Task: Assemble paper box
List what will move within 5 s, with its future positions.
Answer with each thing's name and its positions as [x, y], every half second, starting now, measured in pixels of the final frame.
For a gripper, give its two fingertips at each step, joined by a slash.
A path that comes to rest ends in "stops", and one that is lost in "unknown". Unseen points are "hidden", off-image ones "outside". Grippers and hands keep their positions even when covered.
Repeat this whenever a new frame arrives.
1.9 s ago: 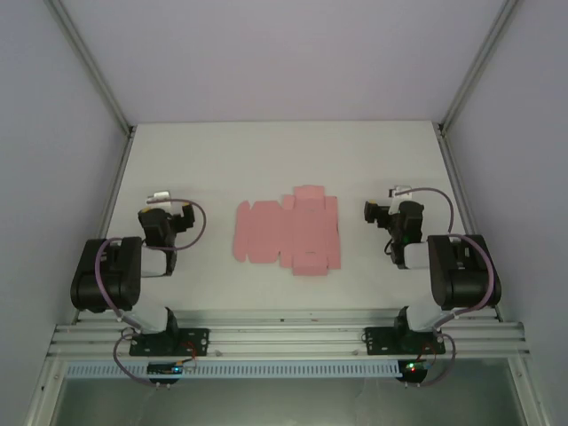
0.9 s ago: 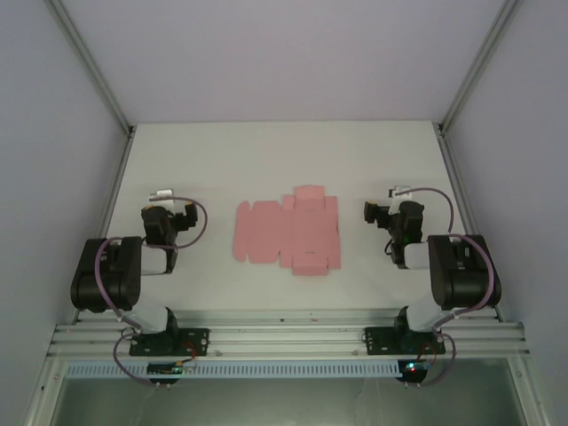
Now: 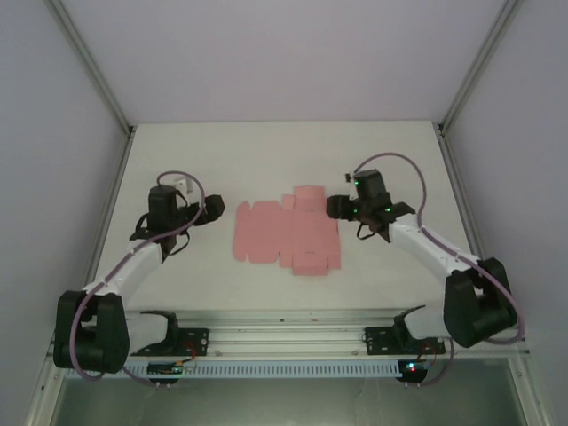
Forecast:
pink paper box: [288, 231] [289, 230] [289, 228] [291, 225] [288, 196] [299, 184] [297, 181] [294, 186] [288, 207] [288, 232] [285, 244]
robot's left gripper: [194, 205]/[219, 198] [222, 219]/[244, 213] [236, 225]/[256, 218] [251, 218]/[254, 216] [253, 195]/[253, 195] [247, 187]/[247, 188] [241, 192]/[241, 192] [223, 191]/[241, 196] [204, 215]/[231, 208] [200, 211]/[229, 204] [210, 199]/[237, 193]
robot's right gripper: [331, 202]/[350, 201] [322, 225]/[333, 227] [326, 225]/[333, 227] [325, 223]/[332, 225] [333, 208]/[356, 212] [341, 209]/[356, 205] [348, 201]/[350, 199] [345, 209]/[345, 209] [340, 227]/[340, 227] [325, 208]/[326, 208] [313, 208]/[313, 208]

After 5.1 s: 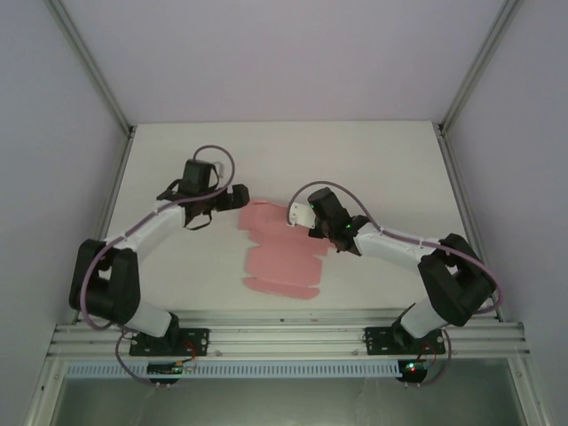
robot's left gripper: [217, 197]/[244, 192] [236, 200]/[263, 202] [244, 201]/[273, 204] [237, 204]/[266, 202] [201, 227]/[229, 219] [230, 236]/[256, 234] [237, 229]/[266, 230] [201, 217]/[231, 211] [191, 212]/[217, 202] [231, 204]/[252, 204] [243, 220]/[260, 225]
robot's right gripper: [311, 209]/[312, 209] [312, 212]/[312, 211] [313, 222]/[313, 222] [315, 220]/[315, 220] [317, 219]/[318, 219] [317, 217]/[317, 217] [321, 215]/[321, 214] [313, 210]/[313, 210] [306, 207]/[306, 207] stops

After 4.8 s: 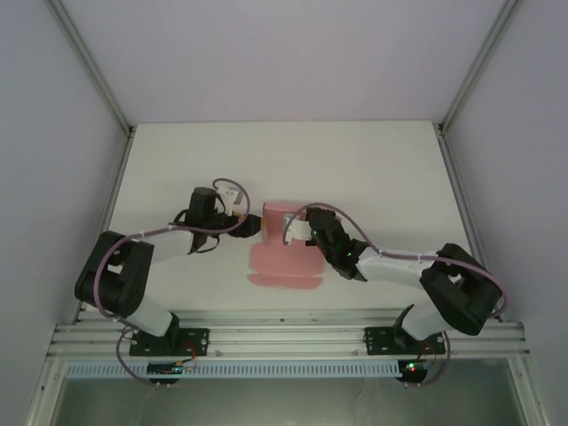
robot's left gripper: [243, 213]/[262, 218] [245, 218]/[259, 224] [257, 215]/[269, 222] [260, 220]/[270, 226] [263, 213]/[266, 214] stops
robot's right gripper: [307, 208]/[307, 208] [308, 211]/[308, 211] [308, 212]/[308, 211] [306, 213]/[306, 212] [305, 212]/[305, 212] [302, 225]/[311, 202] [319, 200]/[349, 183] [320, 211]/[345, 196] [320, 216]/[341, 201] [323, 226]/[341, 211] [324, 219]/[343, 206]

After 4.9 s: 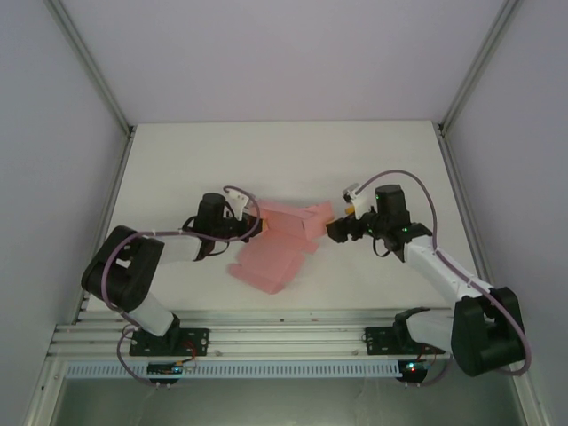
pink paper box: [278, 241] [278, 240] [278, 239] [276, 239] [274, 241] [273, 241] [272, 237] [273, 238] [274, 236] [274, 233] [272, 230]
robot's left gripper: [265, 218]/[265, 218] [263, 216]/[263, 217] [264, 213]/[265, 213] [263, 215]/[264, 215] [260, 217]/[261, 217] [257, 218]/[258, 219] [253, 213]/[254, 213] [254, 212]/[255, 213] [251, 211]/[252, 211] stops
robot's right gripper: [326, 222]/[345, 209] [314, 202]/[334, 185] [294, 222]/[311, 204] [314, 199]/[339, 181] [300, 212]/[322, 196] [304, 206]/[330, 190] [323, 206]/[354, 192] [303, 217]/[332, 207] [301, 215]/[331, 208] [324, 236]/[354, 233] [310, 230]/[338, 225]

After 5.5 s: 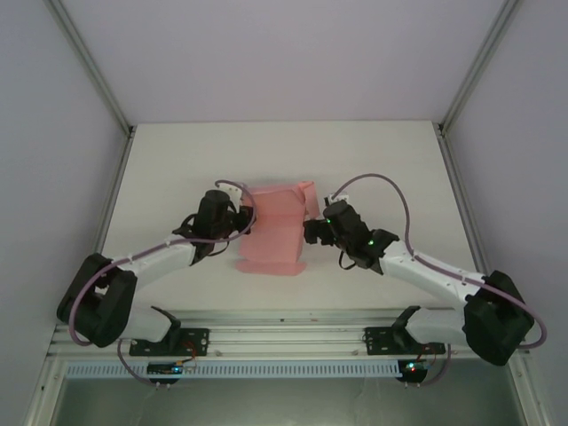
pink paper box: [274, 227] [273, 232] [271, 237] [271, 239] [271, 240] [270, 237] [268, 236] [266, 236] stops
robot's right gripper: [309, 222]/[340, 218] [337, 220]/[370, 220] [324, 229]/[352, 220] [310, 236]/[338, 226] [299, 228]/[325, 216] [296, 226]/[322, 214] [339, 210]/[367, 205] [310, 222]/[324, 215] [286, 221]/[297, 215] [298, 221]/[312, 211] [283, 215]/[293, 209]

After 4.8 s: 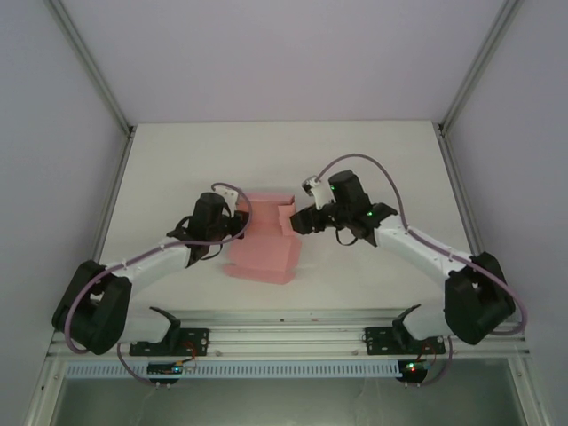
pink paper box: [264, 234] [268, 229] [274, 226] [269, 222] [260, 229] [262, 232] [267, 231] [270, 230] [273, 229] [269, 223] [277, 207]
robot's left gripper: [246, 212]/[247, 212] [239, 213]/[240, 213] [240, 209]/[241, 209] [241, 206]/[242, 206] [248, 190]/[248, 191] [269, 206]/[269, 207] [274, 193]/[277, 208] [254, 155]/[279, 178] [172, 208]/[205, 200] [170, 216]/[201, 207] [168, 215]/[200, 205]
robot's right gripper: [289, 218]/[301, 210] [289, 203]/[292, 202] [297, 194]/[298, 194] [285, 207]/[311, 201] [327, 199]/[355, 200] [342, 227]/[371, 232] [344, 231]/[373, 237] [323, 217]/[350, 212] [274, 209]/[288, 190] [273, 210]/[279, 200] [302, 208]/[303, 208]

